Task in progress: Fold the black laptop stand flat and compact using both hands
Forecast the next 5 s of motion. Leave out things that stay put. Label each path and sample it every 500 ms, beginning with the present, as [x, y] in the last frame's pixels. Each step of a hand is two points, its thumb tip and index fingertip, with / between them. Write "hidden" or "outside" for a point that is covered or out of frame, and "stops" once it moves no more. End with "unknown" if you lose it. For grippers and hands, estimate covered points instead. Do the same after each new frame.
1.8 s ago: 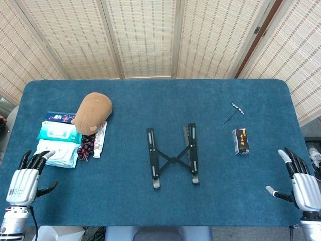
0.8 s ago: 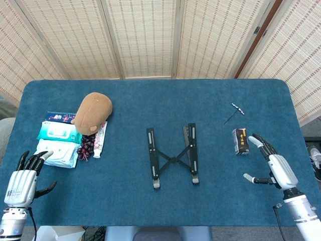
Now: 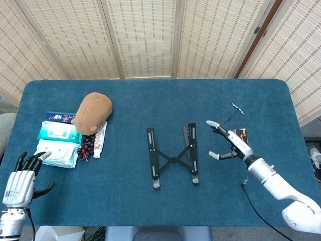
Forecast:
black folding laptop stand: [174, 156] [174, 156] [171, 158] [169, 163] [169, 167] stops
left robot hand: [54, 182]/[51, 152] [55, 182]/[52, 152] [53, 183]/[50, 153] [54, 183]/[51, 153] [58, 183]/[56, 153] [60, 184]/[58, 153] [60, 184]/[58, 154] [59, 184]/[57, 154] [60, 184]/[58, 154] [62, 184]/[60, 155] [68, 186]/[71, 158]
right robot hand: [209, 153]/[206, 122] [197, 142]/[195, 114] [189, 144]/[185, 117] [193, 161]/[184, 130] [205, 189]/[190, 152] [211, 203]/[195, 163] [209, 204]/[194, 162] [201, 203]/[186, 163] [199, 206]/[183, 166] [200, 207]/[185, 169] [207, 206]/[193, 163]

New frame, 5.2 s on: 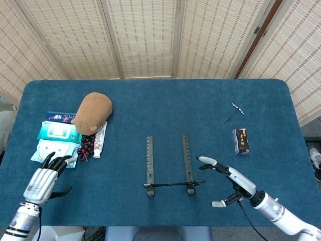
left robot hand: [71, 187]/[77, 159] [95, 199]/[108, 177] [120, 201]/[134, 183] [133, 200]/[146, 181] [136, 201]/[148, 184] [138, 203]/[150, 185] [137, 203]/[150, 185] [130, 191]/[142, 173] [112, 177]/[121, 154] [102, 175]/[111, 151] [99, 174]/[111, 151]
right robot hand: [211, 204]/[198, 158] [218, 202]/[208, 153] [218, 204]/[210, 155] [220, 205]/[212, 155] [221, 205]/[214, 155] [222, 205]/[215, 155] [224, 204]/[217, 155] [223, 201]/[215, 155] [216, 200]/[202, 157] [202, 184]/[191, 144] [197, 170]/[189, 133]

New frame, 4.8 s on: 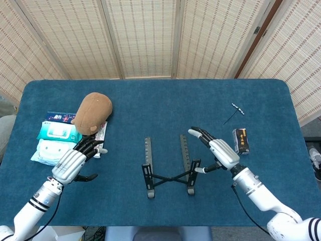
left robot hand: [97, 175]/[107, 152] [103, 172]/[115, 151] [119, 169]/[135, 148] [132, 166]/[148, 142] [140, 166]/[154, 140] [144, 165]/[158, 139] [146, 163]/[159, 137] [146, 161]/[159, 134] [146, 161]/[158, 134] [147, 162]/[159, 136] [150, 164]/[163, 140]
right robot hand: [195, 169]/[188, 131] [201, 170]/[191, 136] [209, 177]/[193, 148] [209, 179]/[191, 154] [204, 177]/[186, 152] [201, 177]/[182, 153] [198, 177]/[178, 155] [194, 176]/[175, 155] [192, 176]/[174, 154] [188, 175]/[170, 155] [182, 175]/[164, 155]

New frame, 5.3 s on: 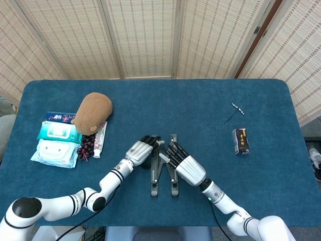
left robot hand: [151, 166]/[165, 142] [153, 170]/[167, 146] [142, 162]/[154, 135] [123, 154]/[131, 124] [116, 152]/[123, 120] [114, 151]/[120, 120] [114, 151]/[120, 120] [114, 152]/[120, 121] [115, 151]/[121, 121] [109, 150]/[116, 119] [88, 152]/[94, 116]
right robot hand: [178, 175]/[160, 154] [174, 174]/[155, 154] [179, 175]/[160, 155] [185, 183]/[156, 165] [180, 175]/[149, 164] [177, 175]/[147, 165] [174, 174]/[146, 164] [170, 171]/[148, 162] [168, 169]/[149, 160] [180, 168]/[157, 153] [220, 158]/[209, 130]

